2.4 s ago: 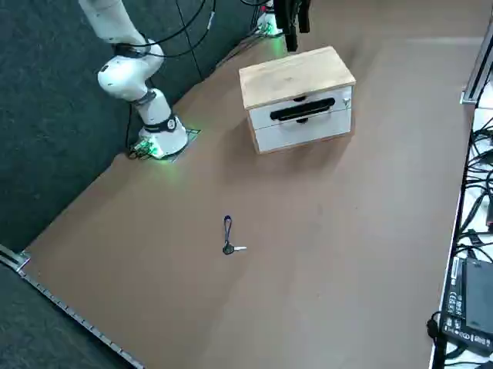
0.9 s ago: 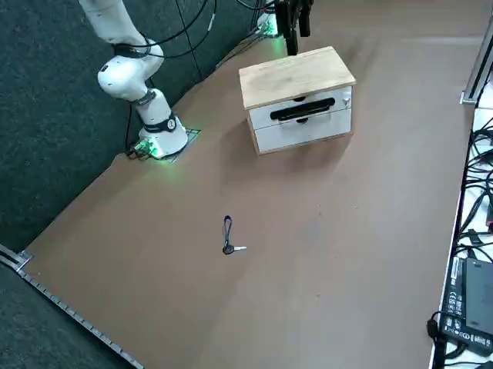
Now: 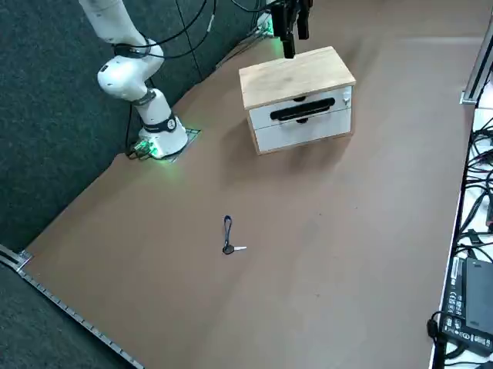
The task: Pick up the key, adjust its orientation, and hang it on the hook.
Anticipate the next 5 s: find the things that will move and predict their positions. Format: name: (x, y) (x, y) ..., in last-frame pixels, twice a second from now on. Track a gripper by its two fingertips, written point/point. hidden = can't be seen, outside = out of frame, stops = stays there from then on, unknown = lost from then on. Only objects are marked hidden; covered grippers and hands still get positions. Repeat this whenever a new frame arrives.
black two-finger gripper: (290, 58)/(303, 39) (272, 74)/(293, 56) (255, 91)/(283, 73) (237, 110)/(269, 96) (220, 130)/(252, 120) (202, 150)/(236, 145) (200, 172)/(232, 169) (204, 195)/(234, 194) (208, 209)/(236, 208) (210, 214)/(238, 213) (212, 219)/(239, 218)

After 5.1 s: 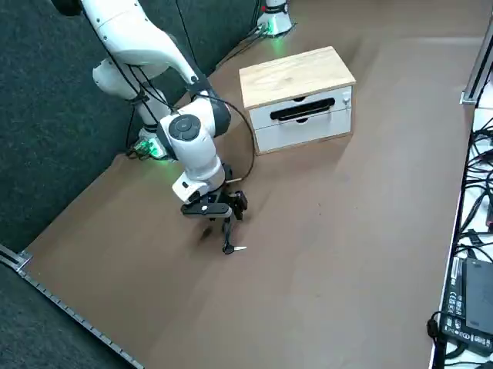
key with blue lanyard: (230, 238) (230, 238) (230, 238) (231, 237) (232, 237) (243, 217) (255, 193) (273, 176) (294, 165) (316, 155) (332, 145)
black two-finger gripper: (213, 220)/(240, 219) (215, 222)/(238, 221) (217, 224)/(237, 224) (222, 224)/(235, 224) (227, 222)/(233, 222) (236, 201)/(241, 201) (246, 177)/(251, 175) (259, 164)/(264, 162) (277, 159)/(280, 156) (296, 155)/(298, 151) (313, 150)/(312, 146)

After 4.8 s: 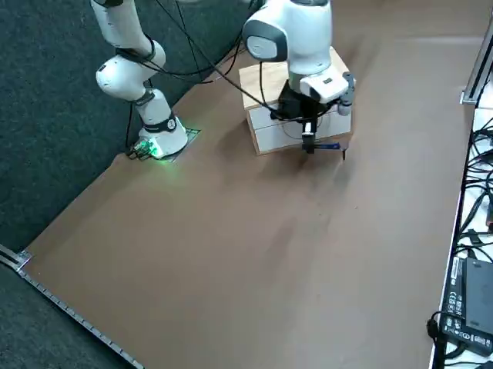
key with blue lanyard: (330, 148) (337, 139) (344, 131) (350, 123) (349, 121) (349, 120) (348, 119) (344, 119) stops
black two-finger gripper: (310, 152)/(310, 148) (320, 145)/(318, 142) (330, 138)/(326, 136) (338, 131)/(333, 130) (339, 129)/(333, 128) (339, 127)/(333, 127) (339, 127)/(333, 127) (335, 127)/(329, 126) stops

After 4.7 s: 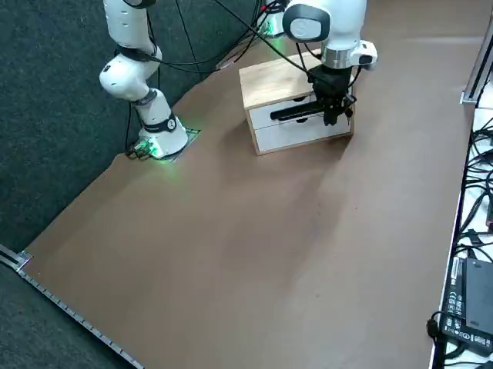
black two-finger gripper: (333, 125)/(327, 124) (333, 125)/(327, 124) (333, 125)/(327, 124) (333, 125)/(327, 124) (332, 126)/(326, 125) (332, 127)/(325, 127) (331, 128)/(325, 128) (331, 128)/(325, 128) (335, 129)/(323, 122) (339, 130)/(323, 119) (342, 131)/(323, 118)

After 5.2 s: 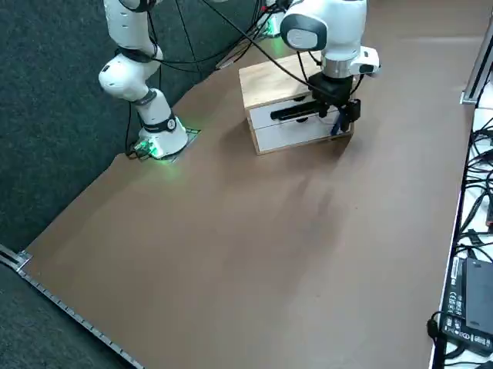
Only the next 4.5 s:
black two-finger gripper: (344, 131)/(323, 117) (340, 139)/(323, 121) (327, 129)/(324, 110) (310, 108)/(318, 88) (292, 86)/(310, 65) (283, 75)/(302, 54) (275, 65)/(293, 43) (277, 60)/(295, 38) (279, 55)/(296, 34) (280, 50)/(297, 29)

